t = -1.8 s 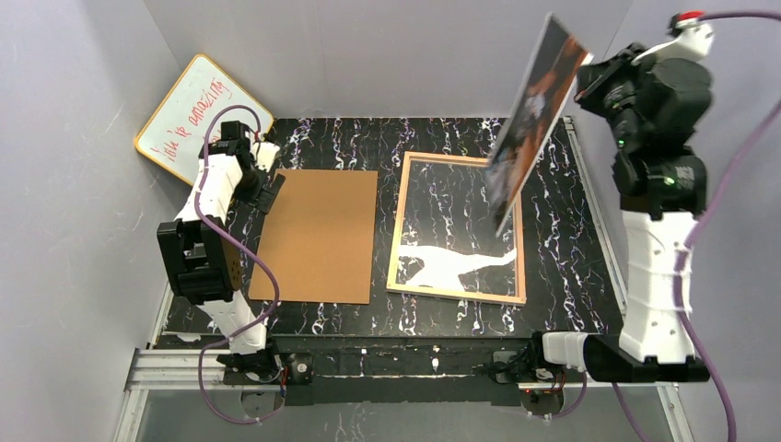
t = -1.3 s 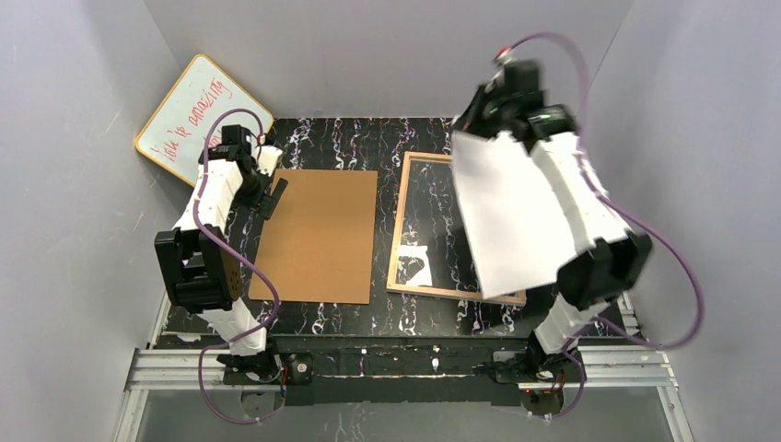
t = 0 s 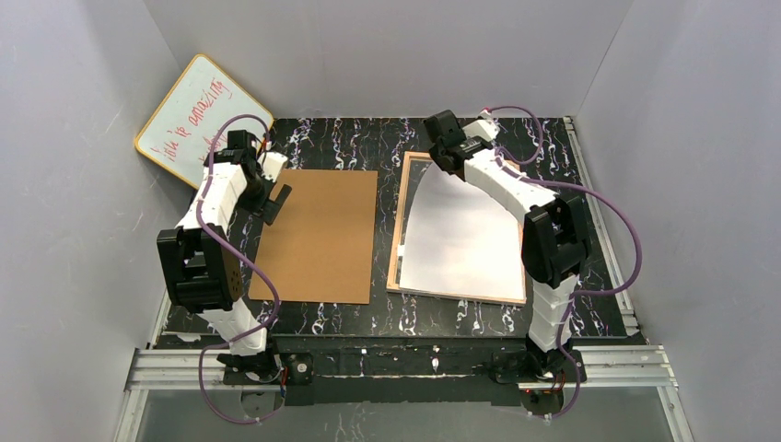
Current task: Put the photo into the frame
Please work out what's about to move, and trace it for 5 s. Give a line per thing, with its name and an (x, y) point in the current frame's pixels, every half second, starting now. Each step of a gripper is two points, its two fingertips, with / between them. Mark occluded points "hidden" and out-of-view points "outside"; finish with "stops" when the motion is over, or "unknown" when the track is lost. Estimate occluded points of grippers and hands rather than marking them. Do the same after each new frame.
robot's left gripper: (241, 210)/(271, 223) (242, 211)/(272, 224) (242, 213)/(272, 226) (241, 212)/(271, 226) (241, 212)/(271, 226) (241, 212)/(271, 226) (232, 207)/(262, 223) (224, 231)/(251, 248) (238, 234)/(264, 250) (252, 242)/(263, 249) (260, 245)/(265, 249)
robot's right gripper: (443, 155)/(443, 155) (437, 151)/(437, 151) (436, 151)/(436, 151) (441, 146)/(441, 146) (432, 159)/(432, 159) (419, 152)/(444, 165) (393, 160)/(422, 172) (341, 210)/(372, 217) (355, 223)/(385, 231) (349, 221)/(378, 231) (349, 218)/(376, 230)

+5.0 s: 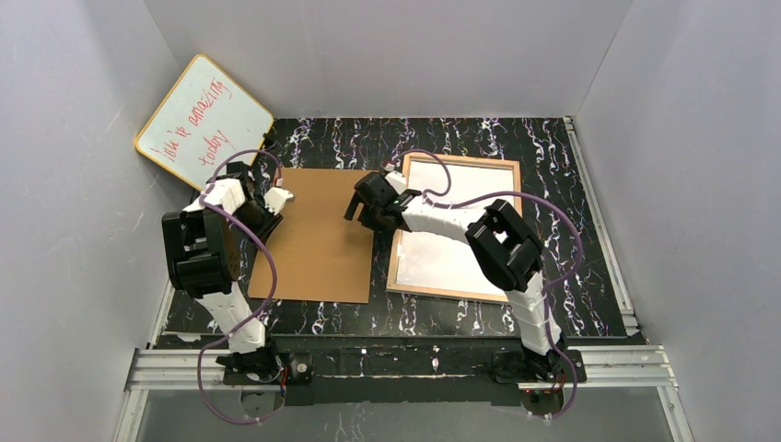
brown backing board: (317, 234) (317, 232) (310, 225) (317, 225) (318, 198) (317, 186) (317, 185) (316, 184) (339, 169) (345, 171) (338, 182)
robot's left gripper: (260, 245)/(265, 249) (263, 247)/(266, 249) (262, 246)/(265, 248) (274, 238)/(277, 241) (269, 198)/(288, 221) (284, 194)/(294, 233) (292, 203)/(297, 238) (290, 202)/(290, 202) (287, 180)/(287, 180) (294, 181)/(294, 181) (296, 187)/(296, 187)
robot's right gripper: (349, 218)/(376, 230) (355, 210)/(372, 226) (337, 207)/(349, 221) (331, 227)/(337, 234) (340, 217)/(340, 217) (359, 160)/(359, 161) (352, 185)/(352, 186) (343, 183)/(346, 192) (394, 137)/(412, 143) (391, 185)/(402, 147) (372, 195)/(377, 158)

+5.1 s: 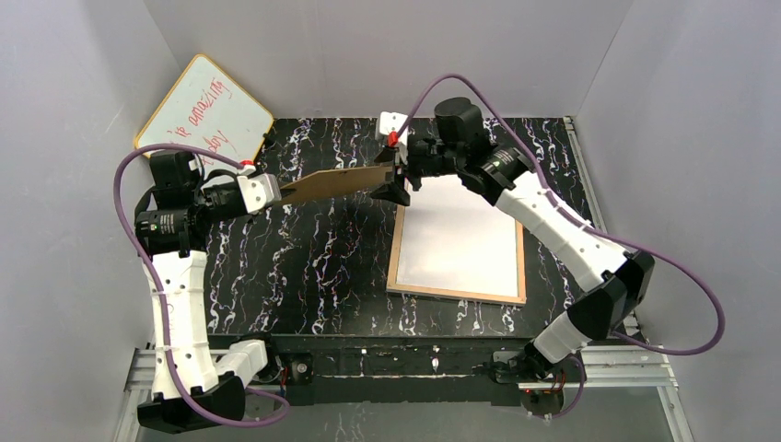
photo print with white back: (459, 227) (459, 227) (459, 227) (459, 227) (459, 227) (459, 227) (459, 227) (459, 227) (459, 227) (458, 228) (442, 236)
brown backing board: (336, 183) (333, 185) (330, 188) (329, 170) (377, 157) (434, 176) (461, 206) (471, 201) (486, 197) (486, 203) (471, 212)
wooden picture frame: (459, 227) (459, 227) (459, 227) (459, 227) (459, 227) (459, 227) (459, 227) (459, 227) (459, 227) (458, 228) (442, 236)
robot's left gripper: (296, 187)/(296, 187) (298, 191)/(298, 191) (298, 193)/(298, 193) (272, 131)/(297, 170) (252, 114)/(288, 139) (316, 171)/(340, 183) (346, 207)/(367, 215) (368, 210)/(386, 215) (391, 212)/(404, 216) (397, 215)/(404, 218) (383, 216)/(387, 219)
robot's right gripper: (370, 195)/(374, 161) (365, 187)/(366, 175) (358, 192)/(359, 183) (350, 167)/(351, 167) (406, 136)/(406, 136) (484, 145)/(484, 145) (509, 185)/(509, 185) (524, 170)/(524, 170) (532, 173)/(533, 173) (533, 173)/(533, 173) (515, 190)/(515, 190)

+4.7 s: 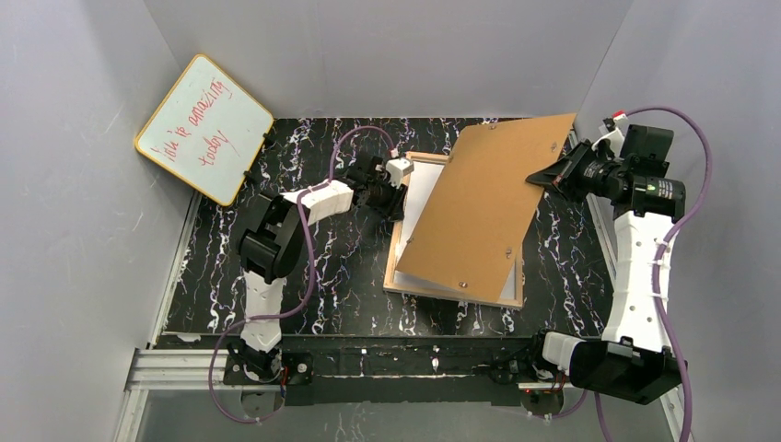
photo print with white back: (458, 228) (428, 242) (416, 248) stops
brown backing board: (483, 205) (460, 218) (437, 230) (424, 237) (421, 237) (419, 237) (417, 223) (413, 239) stops
wooden picture frame: (458, 228) (428, 242) (416, 248) stops
robot's left gripper: (396, 214)/(402, 217) (368, 221)/(372, 223) (346, 211)/(363, 221) (329, 207)/(343, 214) (330, 237)/(337, 242) (334, 242)/(338, 245) (340, 246)/(342, 247) stops
robot's right gripper: (529, 178)/(529, 178) (507, 195)/(507, 195) (478, 202)/(478, 202) (470, 209)/(470, 209) (468, 213)/(468, 213) (465, 213)/(465, 213) (464, 201)/(464, 201) (458, 217)/(458, 217) (463, 223)/(463, 223) (464, 224)/(464, 225) (464, 217)/(464, 217)

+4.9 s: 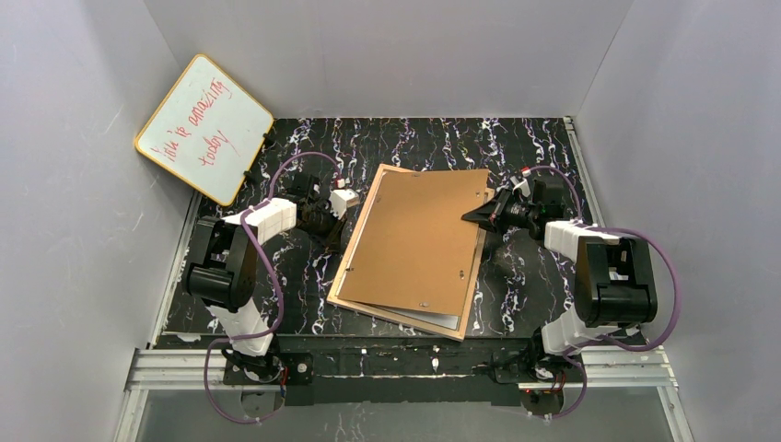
robot's left gripper: (341, 249)/(342, 250) (345, 252)/(345, 253) (347, 255)/(347, 255) (346, 256)/(346, 256) (344, 257)/(344, 257) (344, 258)/(344, 258) (343, 257)/(343, 257) (339, 257)/(339, 257) (339, 257)/(339, 257) (343, 262)/(343, 262) (345, 271)/(345, 271)
robot's right gripper: (464, 217)/(464, 217) (467, 216)/(467, 216) (464, 218)/(464, 218) (461, 220)/(461, 220) (450, 228)/(475, 242) (443, 229)/(473, 241) (447, 222)/(479, 231) (450, 224)/(480, 233) (450, 230)/(473, 238) (450, 227)/(472, 235) (423, 199)/(444, 208)

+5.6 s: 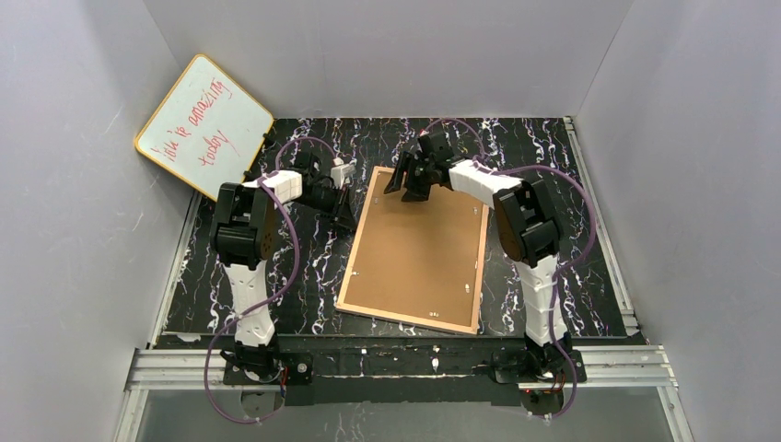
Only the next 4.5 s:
brown backing board: (420, 248) (420, 248) (421, 248) (422, 248) (422, 248) (422, 248) (422, 248) (422, 248) (415, 240) (407, 238)
wooden picture frame: (420, 248) (420, 248) (421, 248) (422, 248) (422, 248) (422, 248) (422, 248) (422, 248) (415, 240) (407, 238)
robot's left gripper: (358, 229)/(359, 229) (359, 228)/(359, 228) (360, 229)/(360, 229) (360, 229)/(360, 229) (361, 229)/(361, 229) (355, 237)/(355, 237) (342, 263)/(342, 263) (344, 287)/(344, 288) (376, 307)/(376, 307) (375, 287)/(378, 305)
robot's right gripper: (386, 190)/(403, 198) (371, 187)/(386, 195) (365, 192)/(379, 200) (365, 192)/(377, 200) (365, 192)/(376, 200) (362, 233)/(379, 241) (422, 202)/(448, 218) (481, 210)/(503, 232) (428, 168)/(449, 186) (429, 154)/(454, 170)

